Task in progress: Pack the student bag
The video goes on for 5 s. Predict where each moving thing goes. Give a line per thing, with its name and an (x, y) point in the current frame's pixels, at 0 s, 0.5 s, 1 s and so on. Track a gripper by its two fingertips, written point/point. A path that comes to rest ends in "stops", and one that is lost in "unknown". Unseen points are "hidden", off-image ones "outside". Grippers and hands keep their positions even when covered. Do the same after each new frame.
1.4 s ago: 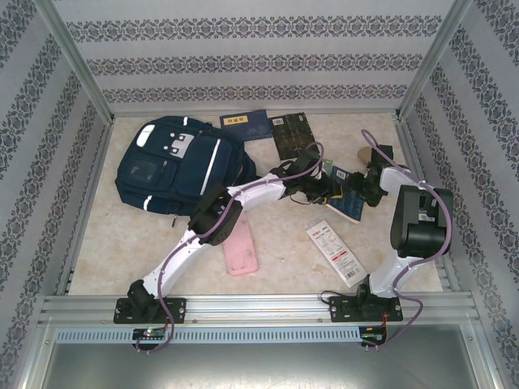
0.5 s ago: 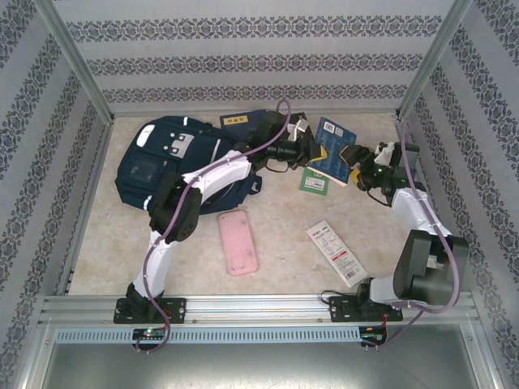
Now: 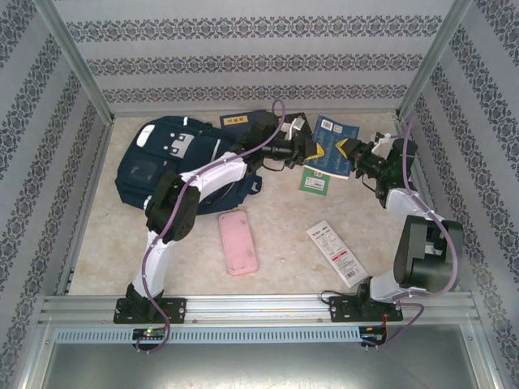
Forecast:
navy backpack: (183, 166) (183, 166) (183, 166) (183, 166) (186, 166) (191, 164) stops
blue book with white text: (332, 147) (325, 151) (318, 156) (311, 160) (290, 165) (242, 167) (206, 160) hidden (198, 169) (196, 170) hidden
robot's left gripper: (321, 154)/(322, 153) (269, 148)/(278, 144) (219, 160)/(231, 162) (222, 169)/(225, 170) (215, 155)/(216, 155) (198, 136)/(199, 136) (202, 135)/(203, 134) (207, 133)/(207, 133) (201, 130)/(202, 130) (203, 132)/(203, 132) (205, 133)/(205, 133)
robot's right gripper: (337, 144)/(336, 148) (333, 150)/(333, 152) (319, 155)/(319, 157) (316, 156)/(316, 158) (297, 163)/(298, 165) (241, 160)/(242, 161) (205, 155)/(206, 157) (185, 148)/(194, 160) (195, 152)/(212, 168) (203, 164)/(220, 176) (203, 169)/(212, 175)

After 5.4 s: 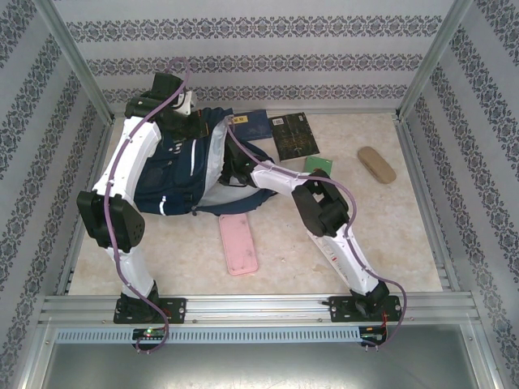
navy backpack: (193, 165) (185, 169) (177, 173) (172, 174) stops
black book: (294, 136) (294, 136) (295, 137) (293, 143) (290, 153) (285, 163) (281, 168) (282, 168) (284, 167) (283, 163) (284, 156)
green booklet: (317, 176) (317, 176) (317, 176) (319, 182) (321, 194) (322, 203) stops
robot's left gripper: (203, 134)/(204, 133) (190, 144)/(191, 144) (187, 155)/(196, 154) (197, 160)/(207, 156) (212, 167)/(222, 162) (238, 175)/(247, 170) (254, 170)/(265, 165) (256, 177)/(267, 172) (263, 176)/(271, 170) (276, 166)/(282, 160) (279, 159)/(281, 156)
robot's right gripper: (194, 161)/(212, 174) (218, 163)/(240, 174) (269, 153)/(285, 158) (289, 145)/(289, 145) (291, 154)/(291, 154) (273, 183)/(273, 183) (293, 166)/(301, 168) (294, 171)/(303, 173) (295, 169)/(303, 172) (293, 169)/(301, 171) (293, 162)/(305, 169)

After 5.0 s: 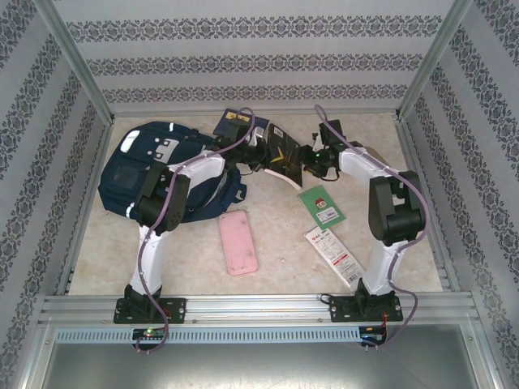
navy backpack: (169, 173) (169, 173) (169, 173) (169, 173) (169, 173) (169, 173) (169, 173) (171, 172) (183, 169) (188, 168) (188, 169)
black book: (284, 156) (286, 148) (289, 141) (289, 140) (287, 146) (284, 155) (277, 158) (265, 161) (232, 164) hidden hidden
robot's left gripper: (279, 159)/(281, 156) (280, 147)/(282, 144) (280, 143)/(282, 141) (280, 144)/(281, 142) (267, 152)/(273, 147) (213, 158)/(225, 156) (203, 172)/(217, 174) (208, 174)/(208, 174) (199, 143)/(200, 143) (199, 139)/(200, 139) (204, 138)/(205, 138)
robot's right gripper: (293, 162)/(305, 169) (298, 146)/(305, 158) (295, 136)/(296, 148) (295, 138)/(295, 146) (297, 145)/(297, 148) (288, 154)/(289, 156) (282, 157)/(282, 159) (276, 159)/(276, 162) (239, 160)/(240, 162) (210, 160)/(212, 162) (185, 159)/(188, 162)

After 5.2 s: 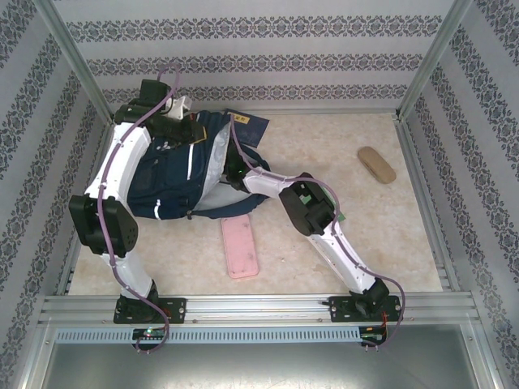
navy backpack: (188, 169) (187, 169) (187, 170) (187, 171) (187, 170) (185, 171) (183, 172) (182, 173) (182, 173) (181, 174) (178, 174)
navy book with yellow label: (242, 128) (242, 128) (242, 128) (242, 128) (242, 128) (242, 128) (242, 128) (242, 128) (243, 129) (251, 142) (265, 163)
robot's left gripper: (204, 137)/(205, 137) (200, 141)/(200, 140) (200, 142)/(201, 142) (202, 144)/(202, 144) (202, 141)/(202, 141) (194, 145)/(195, 145) (190, 150)/(191, 149) (194, 152)/(195, 152) (197, 154)/(197, 153) (193, 155)/(200, 153) (213, 161)/(220, 158)
robot's right gripper: (180, 152)/(189, 164) (198, 155)/(211, 172) (209, 161)/(228, 176) (204, 167)/(223, 181) (184, 158)/(202, 172) (199, 165)/(218, 177) (237, 149)/(248, 155) (256, 142)/(256, 142) (256, 134)/(256, 134) (270, 156)/(270, 156) (277, 190)/(277, 190)

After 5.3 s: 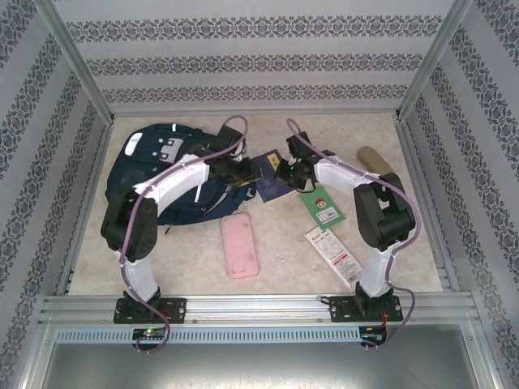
navy book with yellow label: (272, 176) (275, 176) (281, 176) (290, 175) (290, 175) (289, 175) (290, 173) (292, 166) (290, 163) (289, 159) (288, 155)
robot's left gripper: (249, 180)/(258, 176) (258, 190)/(266, 186) (261, 182)/(268, 179) (268, 179)/(278, 175) (269, 182)/(279, 178) (269, 183)/(279, 179) (271, 181)/(280, 175) (284, 168)/(291, 163) (283, 177)/(285, 176) (289, 157)/(291, 155) (287, 154)/(289, 152)
robot's right gripper: (279, 181)/(279, 181) (283, 166)/(283, 166) (286, 170)/(286, 170) (297, 167)/(302, 169) (302, 172)/(310, 174) (300, 177)/(308, 179) (300, 176)/(307, 179) (295, 175)/(302, 179) (293, 174)/(302, 179) (301, 152)/(309, 164) (300, 145)/(300, 147)

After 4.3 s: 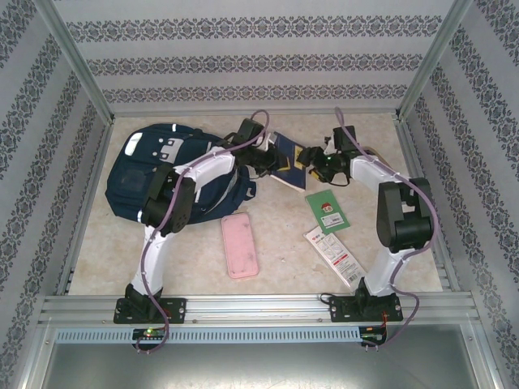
navy backpack: (176, 174) (176, 174) (176, 174) (176, 174) (176, 174) (176, 174) (178, 174) (183, 171) stops
navy book with yellow label: (289, 161) (288, 156) (288, 152) (285, 155) (281, 160) (277, 163) (268, 165) (247, 162) (243, 155) (239, 158) (215, 160)
robot's left gripper: (286, 168)/(288, 167) (290, 155)/(292, 154) (277, 158)/(283, 154) (219, 158)/(230, 158) (207, 171)/(220, 174) (214, 175)/(227, 177) (218, 176)/(218, 176) (207, 147)/(208, 147) (194, 140)/(195, 140) (196, 142)/(196, 142) (202, 138)/(202, 137)
robot's right gripper: (299, 162)/(309, 172) (299, 142)/(302, 153) (300, 145)/(300, 146) (298, 152)/(298, 153) (292, 155)/(293, 156) (289, 158)/(290, 159) (285, 159)/(285, 160) (258, 158)/(258, 159) (251, 150)/(251, 151) (252, 154)/(252, 155) (213, 159)/(214, 160)

